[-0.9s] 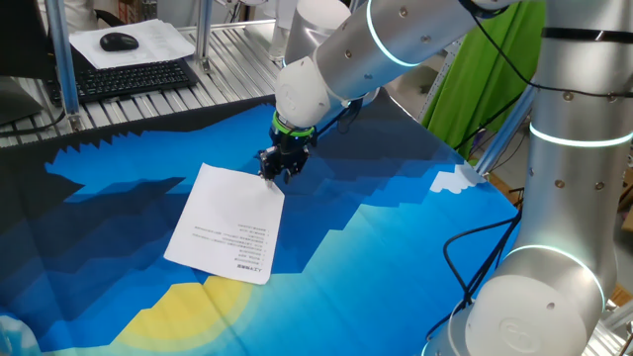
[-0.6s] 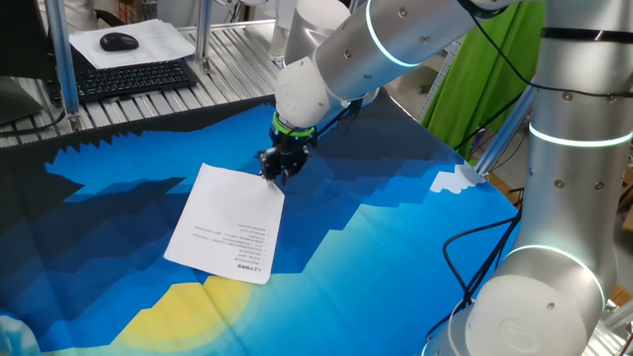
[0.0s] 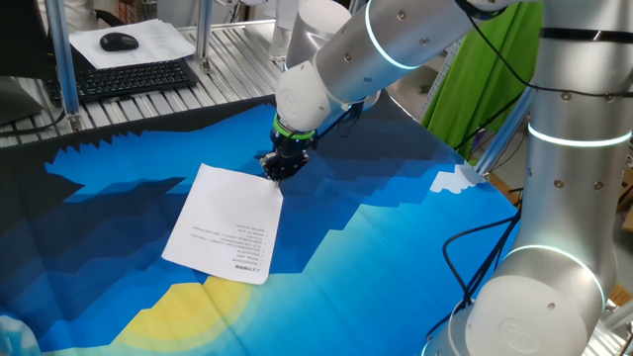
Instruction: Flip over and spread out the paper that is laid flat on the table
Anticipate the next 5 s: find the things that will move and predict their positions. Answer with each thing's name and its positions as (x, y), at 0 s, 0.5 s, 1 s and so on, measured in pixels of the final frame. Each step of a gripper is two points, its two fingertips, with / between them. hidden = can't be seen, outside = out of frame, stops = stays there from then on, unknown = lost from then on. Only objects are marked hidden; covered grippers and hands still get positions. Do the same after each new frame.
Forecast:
white printed paper sheet: (226, 222) (226, 222) (235, 216) (255, 202) (275, 188) (300, 174) (326, 160) (353, 146) (342, 153) (328, 166) (321, 179)
gripper: (276, 184)/(277, 184) (277, 182)/(277, 182) (286, 170)/(286, 170) (298, 156)/(298, 156) (312, 136)/(312, 136) (328, 112)/(328, 112) (342, 91)/(342, 91) (345, 81)/(345, 81) (325, 98)/(325, 98) (303, 118)/(303, 118) (278, 132)/(278, 132)

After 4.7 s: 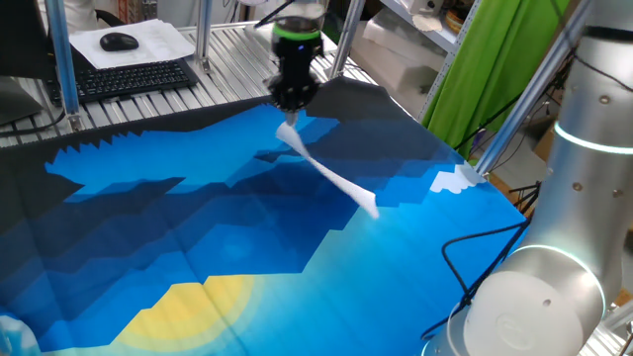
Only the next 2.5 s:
white printed paper sheet: (324, 171) (318, 185) (312, 195) (306, 194) stops
gripper: (287, 125)/(287, 125) (271, 144)/(271, 144) (266, 154)/(267, 154) (262, 154)/(275, 153) (286, 157)/(286, 157) (310, 168)/(310, 168)

